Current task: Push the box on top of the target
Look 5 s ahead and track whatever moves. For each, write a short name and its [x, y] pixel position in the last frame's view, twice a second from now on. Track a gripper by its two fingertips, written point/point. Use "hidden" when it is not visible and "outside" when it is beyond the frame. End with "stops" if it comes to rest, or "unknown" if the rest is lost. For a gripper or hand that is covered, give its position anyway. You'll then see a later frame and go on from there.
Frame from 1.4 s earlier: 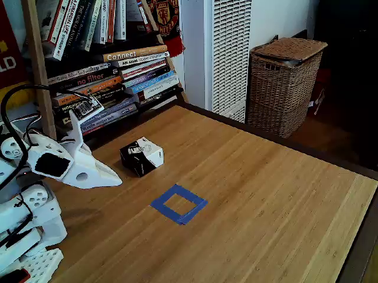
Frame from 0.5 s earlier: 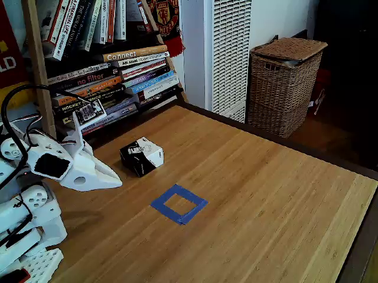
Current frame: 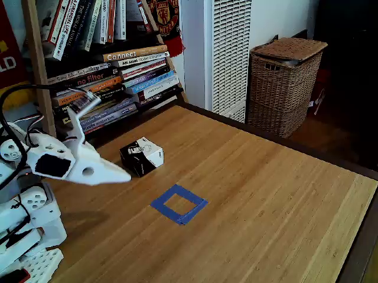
black and white box: [142, 157] [142, 157] [142, 157] [142, 157] [142, 157] [142, 157] [142, 157] [145, 159] [149, 162] [156, 168] [160, 173]
gripper: [127, 179]/[127, 179] [127, 160]/[127, 160] [120, 143]/[120, 143] [124, 125]/[125, 125] [126, 128]/[126, 128] [121, 136]/[121, 136] [132, 144]/[132, 144] [139, 150]/[139, 150] [141, 158]/[141, 158] [151, 162]/[152, 162] [161, 161]/[161, 161]

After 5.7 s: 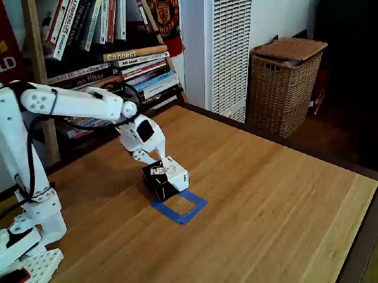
black and white box: [165, 179] [169, 182] [172, 185] [175, 188] [179, 193] [181, 196] stops
gripper: [160, 171]/[160, 171] [163, 175]/[163, 175] [163, 180]/[163, 180] [156, 183]/[157, 183] [159, 189]/[159, 189] [159, 193]/[159, 193] [155, 184]/[155, 184] [163, 181]/[163, 181] [170, 181]/[170, 181] [175, 181]/[175, 181] [171, 178]/[172, 178]

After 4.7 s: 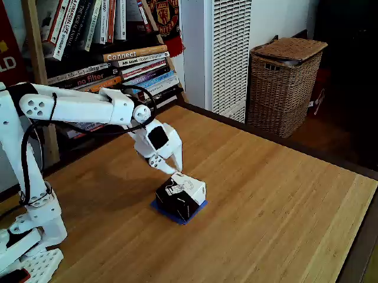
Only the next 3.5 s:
gripper: [175, 180]/[175, 180] [170, 167]/[171, 167] [169, 141]/[169, 141] [160, 157]/[160, 157] [143, 169]/[144, 169] [131, 185]/[131, 185] [127, 186]/[127, 186] [122, 188]/[122, 189]

